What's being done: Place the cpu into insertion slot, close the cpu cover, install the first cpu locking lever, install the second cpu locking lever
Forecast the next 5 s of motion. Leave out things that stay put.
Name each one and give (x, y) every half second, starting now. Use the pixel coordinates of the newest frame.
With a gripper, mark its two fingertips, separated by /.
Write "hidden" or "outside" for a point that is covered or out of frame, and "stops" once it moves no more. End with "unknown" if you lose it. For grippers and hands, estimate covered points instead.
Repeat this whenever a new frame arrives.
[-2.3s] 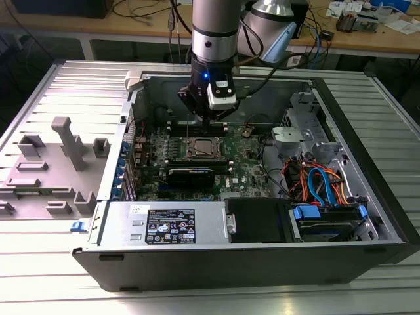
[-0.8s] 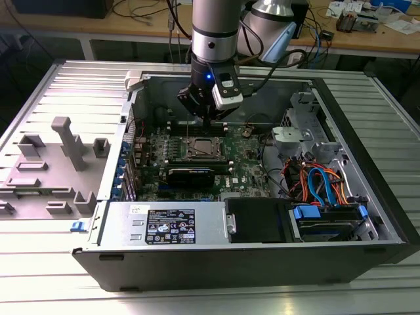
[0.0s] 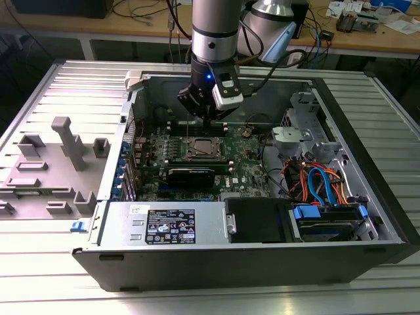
gripper: (206, 130)/(206, 130) (206, 130)/(206, 130) (206, 130)/(206, 130) (205, 130)/(204, 130) (199, 130)/(199, 130) (196, 131)/(196, 131) (192, 131)/(192, 131) (190, 131)/(190, 131) (181, 129)/(181, 129) stops

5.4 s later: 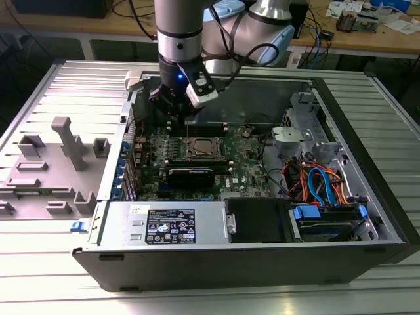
metal cpu locking lever: (188, 127) (188, 127) (188, 127) (188, 127) (188, 127) (188, 127) (188, 127) (189, 127) (197, 130) stops
gripper: (181, 127)/(181, 127) (181, 126)/(181, 126) (181, 125)/(181, 125) (181, 125)/(181, 125) (181, 125)/(181, 125) (181, 123)/(181, 123) (182, 122)/(182, 122) (185, 122)/(185, 122) (189, 122)/(189, 122) stops

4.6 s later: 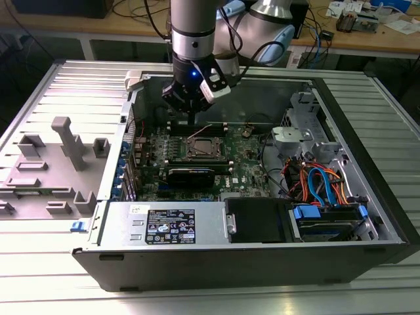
gripper: (191, 123)/(191, 123) (191, 124)/(191, 124) (192, 125)/(192, 125) (194, 126)/(194, 126) (195, 128)/(195, 128) (197, 130)/(196, 130) (197, 131)/(197, 131) (197, 131)/(197, 131) (198, 130)/(198, 130) (199, 130)/(199, 130) (203, 131)/(202, 131)

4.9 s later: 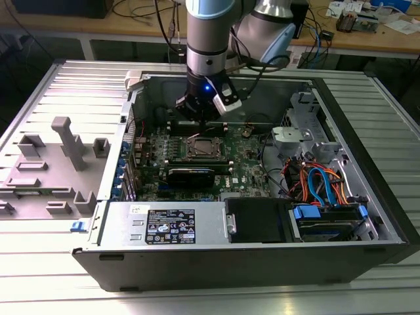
gripper: (202, 131)/(202, 131) (206, 132)/(206, 132) (208, 133)/(208, 133) (209, 134)/(209, 134) stops

